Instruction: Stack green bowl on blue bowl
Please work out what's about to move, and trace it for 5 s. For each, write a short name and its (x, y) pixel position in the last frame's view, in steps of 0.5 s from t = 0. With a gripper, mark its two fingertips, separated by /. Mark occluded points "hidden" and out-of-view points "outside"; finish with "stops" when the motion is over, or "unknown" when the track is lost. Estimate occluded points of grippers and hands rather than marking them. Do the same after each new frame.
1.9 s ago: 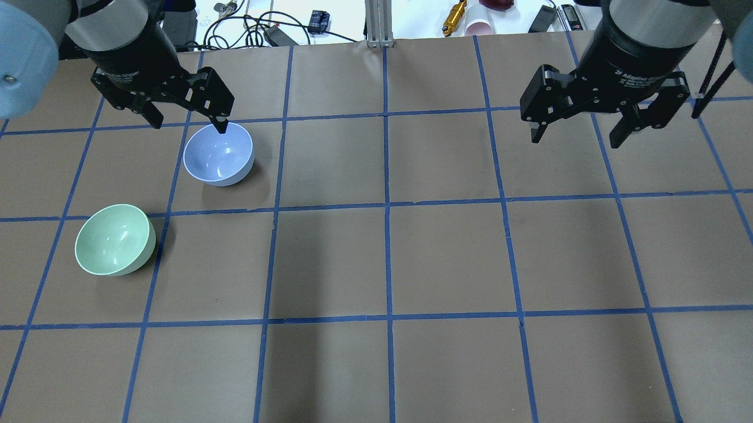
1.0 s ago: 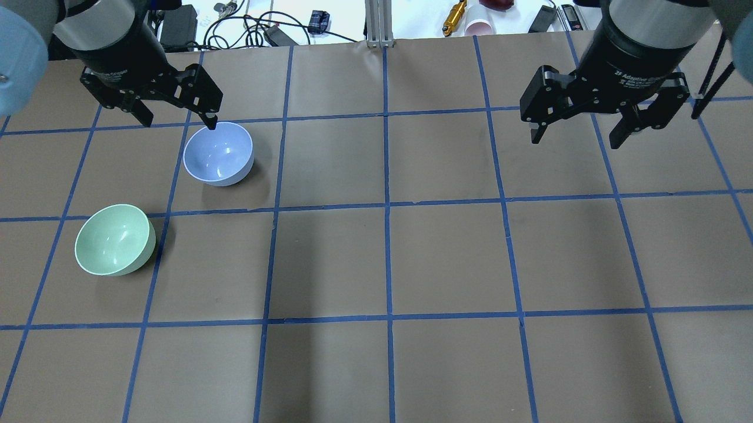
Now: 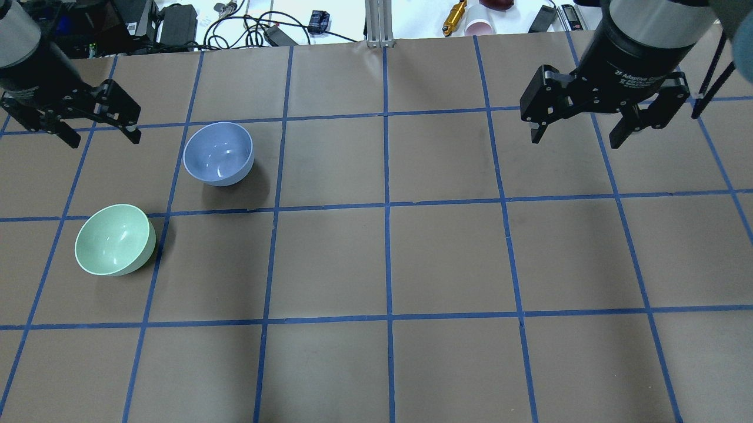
robot's left gripper: (81, 144)/(138, 139) (37, 178)/(86, 171) (39, 209)/(81, 203) (50, 240)/(88, 234) (61, 244)/(98, 241) (71, 250)/(107, 249) (77, 253)/(111, 252) (82, 254)/(113, 253) (87, 255)/(112, 254) (95, 255)/(106, 255) (98, 255)/(102, 255)

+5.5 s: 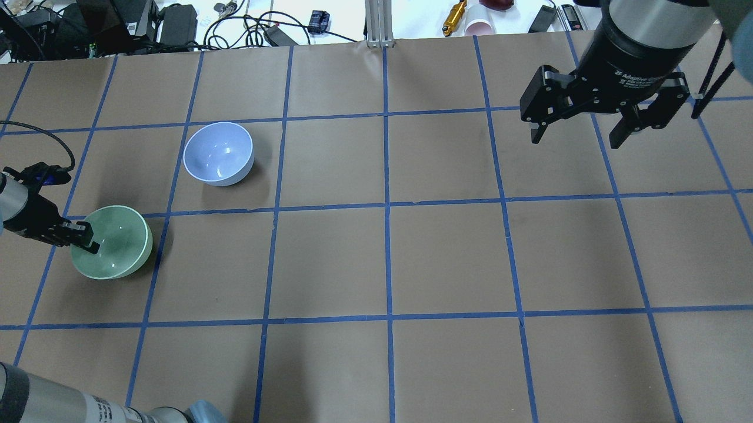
green bowl: (112, 242) (109, 234) (107, 226) (100, 209) (119, 192) (148, 162) (181, 143) (196, 129) (200, 128) (201, 133) (204, 137)
robot's left gripper: (94, 250)/(97, 250) (93, 246)/(96, 246) (89, 235)/(92, 234) (84, 218)/(87, 218) (101, 205)/(104, 205) (133, 180)/(135, 179) (166, 165)/(168, 163) (181, 152)/(184, 150) (183, 151)/(186, 149) (183, 155)/(186, 154) (183, 157)/(186, 155)

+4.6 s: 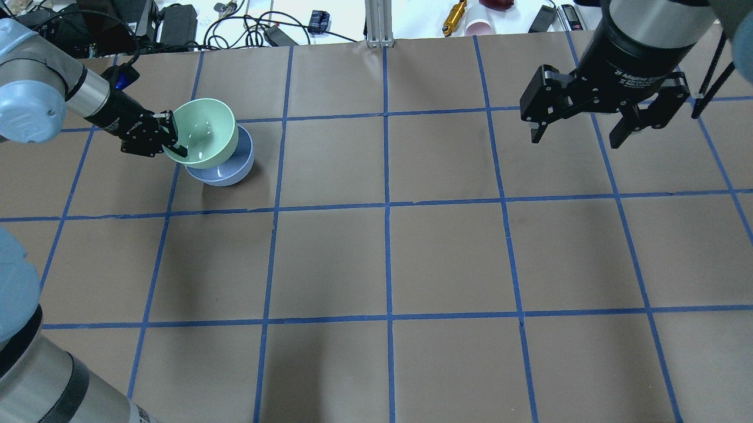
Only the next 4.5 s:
green bowl: (201, 134) (204, 137) (208, 141) (211, 146) (215, 150) stops
robot's left gripper: (183, 156)/(186, 154) (183, 157)/(186, 155) (173, 160)/(192, 148) (167, 157)/(192, 145) (182, 147)/(221, 136) (183, 141)/(232, 133) (176, 137)/(230, 134) (166, 138)/(224, 136) (160, 133)/(220, 130) (155, 130)/(216, 127)

